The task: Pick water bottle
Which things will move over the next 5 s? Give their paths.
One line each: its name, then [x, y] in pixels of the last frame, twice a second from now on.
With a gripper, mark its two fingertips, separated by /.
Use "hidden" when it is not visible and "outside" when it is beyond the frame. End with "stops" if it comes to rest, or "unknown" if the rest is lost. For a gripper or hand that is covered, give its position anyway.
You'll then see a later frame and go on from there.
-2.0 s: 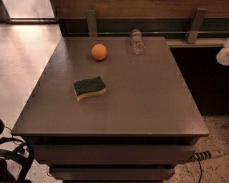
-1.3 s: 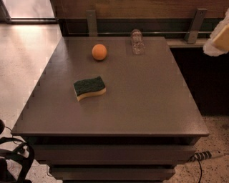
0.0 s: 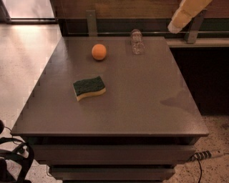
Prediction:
robot gripper: [172, 29]/[222, 0] [166, 29]/[210, 0] [161, 34]/[201, 5] [158, 40]/[196, 10] [154, 37]/[190, 9] [147, 34]/[181, 10] [141, 34]/[173, 14] [137, 37]/[169, 19] [133, 37]/[165, 23] [129, 37]/[161, 24] [127, 38]/[159, 25]

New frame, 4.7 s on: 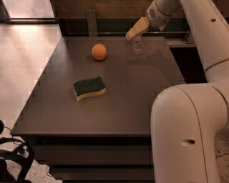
clear plastic water bottle: [137, 42] [137, 42] [137, 42] [137, 42] [137, 42] [137, 42] [136, 42] [134, 41] [137, 37] [142, 29] [147, 21]
robot gripper: [128, 37]/[160, 25] [127, 38]/[158, 26] [126, 39]/[157, 26] [126, 46]/[155, 33] [128, 49]/[151, 38] [131, 50]/[146, 41] [132, 51]/[143, 44] [132, 51]/[141, 45] [135, 47]/[144, 41] [141, 41]/[149, 35] [148, 35]/[156, 29]

